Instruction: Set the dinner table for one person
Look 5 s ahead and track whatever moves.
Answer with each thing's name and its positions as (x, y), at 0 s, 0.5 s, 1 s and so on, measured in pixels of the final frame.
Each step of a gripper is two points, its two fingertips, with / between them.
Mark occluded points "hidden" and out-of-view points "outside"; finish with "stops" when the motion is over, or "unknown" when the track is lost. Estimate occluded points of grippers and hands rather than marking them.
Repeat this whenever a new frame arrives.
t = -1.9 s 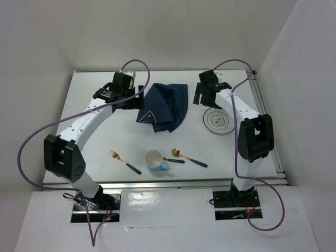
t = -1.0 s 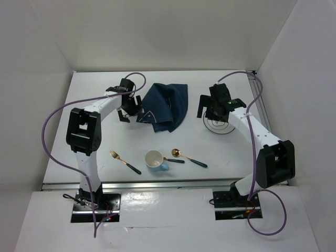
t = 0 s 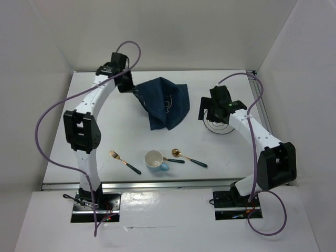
navy whale placemat: (165, 102) (170, 103) (171, 107) (171, 109) (170, 105) (168, 98) (148, 88) (136, 93) (146, 107) stops
robot's left gripper: (134, 91)/(134, 91) (152, 76)/(152, 76) (164, 93)/(164, 93) (166, 90)/(166, 90) (165, 88)/(165, 88) (160, 84)/(160, 84) (112, 53)/(112, 53) (139, 92)/(144, 92) (118, 102)/(122, 99) (102, 138)/(111, 128) (106, 127)/(107, 126)
robot's right gripper: (201, 118)/(218, 121) (198, 115)/(215, 118) (192, 107)/(208, 109) (169, 117)/(182, 110) (170, 119)/(180, 116) (172, 113)/(172, 113) (152, 60)/(152, 60) (174, 67)/(185, 64) (187, 98)/(195, 98) (187, 127)/(196, 130) (176, 119)/(187, 120)

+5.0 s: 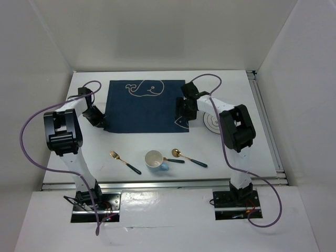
navy whale placemat: (146, 107) (149, 110) (154, 117) (155, 119) (156, 119) (161, 120) stops
white patterned plate: (219, 120) (219, 120) (219, 120) (219, 120) (219, 120) (219, 120) (219, 120) (219, 120) (219, 120) (220, 117) (210, 112)
robot's left gripper: (106, 127)/(107, 126) (109, 129)/(109, 129) (114, 139)/(114, 139) (107, 115)/(116, 111) (122, 127)/(128, 124) (129, 128)/(135, 127) (128, 128)/(134, 127) (124, 102)/(137, 98) (122, 119)/(135, 115) (122, 118)/(136, 115) (121, 115)/(135, 112)
robot's right gripper: (176, 119)/(187, 120) (189, 126)/(189, 126) (194, 133)/(194, 133) (181, 116)/(187, 116) (182, 125)/(188, 126) (190, 126)/(195, 127) (189, 123)/(195, 124) (215, 116)/(229, 126) (223, 131)/(230, 144) (224, 128)/(225, 132) (232, 121)/(232, 121)

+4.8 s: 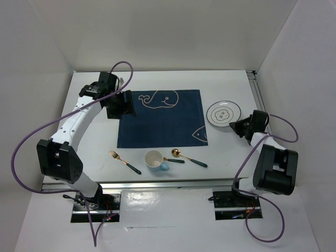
white patterned plate: (224, 113) (189, 110) (166, 111) (164, 117) stops
light blue mug: (155, 161) (155, 161) (155, 161) (155, 161) (155, 161) (155, 161) (159, 160) (178, 113) (190, 90) (191, 95) (190, 95)
robot's left gripper: (122, 118)/(135, 115) (119, 113)/(133, 110) (115, 110)/(130, 105) (116, 111)/(130, 107) (112, 113)/(127, 109) (107, 113)/(122, 109) (107, 113)/(122, 109) (108, 118)/(123, 114) (114, 133)/(129, 129) (115, 156)/(132, 151) (118, 165)/(135, 159)
robot's right gripper: (231, 124)/(231, 124) (212, 106)/(212, 106) (178, 114)/(178, 114) (173, 116)/(182, 122) (171, 117)/(185, 117) (155, 155)/(167, 147) (162, 154)/(163, 153) (178, 106)/(180, 105) (199, 90)/(200, 90) (197, 95)/(198, 95) (188, 92)/(203, 95)

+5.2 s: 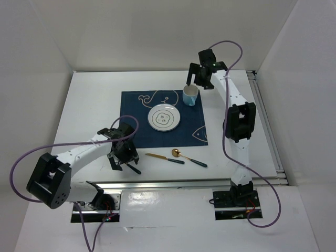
gold fork with dark handle: (125, 162) (125, 164) (125, 151) (135, 125) (135, 124) (136, 122) stops
gold knife with dark handle: (165, 159) (165, 159) (165, 159) (165, 159) (165, 159) (165, 159) (164, 157) (162, 153) (168, 141) (186, 126) (185, 125)
robot's left gripper: (122, 169)/(136, 163) (129, 170)/(132, 168) (122, 158)/(124, 157) (136, 128)/(138, 128) (135, 125)/(137, 125) (131, 129)/(139, 130) (127, 120)/(141, 121) (117, 102)/(133, 100) (115, 104)/(131, 102) (112, 108)/(128, 105) (113, 108)/(129, 106)
robot's right gripper: (189, 85)/(204, 88) (195, 79)/(211, 83) (197, 99)/(214, 101) (191, 144)/(201, 142) (180, 159)/(189, 155) (173, 165)/(182, 159) (170, 164)/(177, 160) (169, 165)/(171, 163) (176, 143)/(179, 143) (186, 135)/(189, 135) (181, 130)/(190, 131)

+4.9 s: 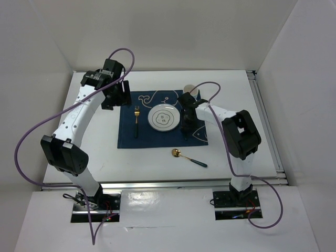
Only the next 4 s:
gold spoon with dark handle: (189, 158) (189, 158) (188, 159) (183, 162) (186, 144) (193, 126) (194, 123) stops
robot's right gripper: (182, 131)/(189, 131) (185, 140)/(199, 141) (181, 161)/(196, 161) (184, 168)/(185, 168) (184, 157)/(187, 157) (195, 128)/(197, 128) (191, 128)/(197, 128) (189, 118)/(205, 120) (227, 109)/(242, 118)

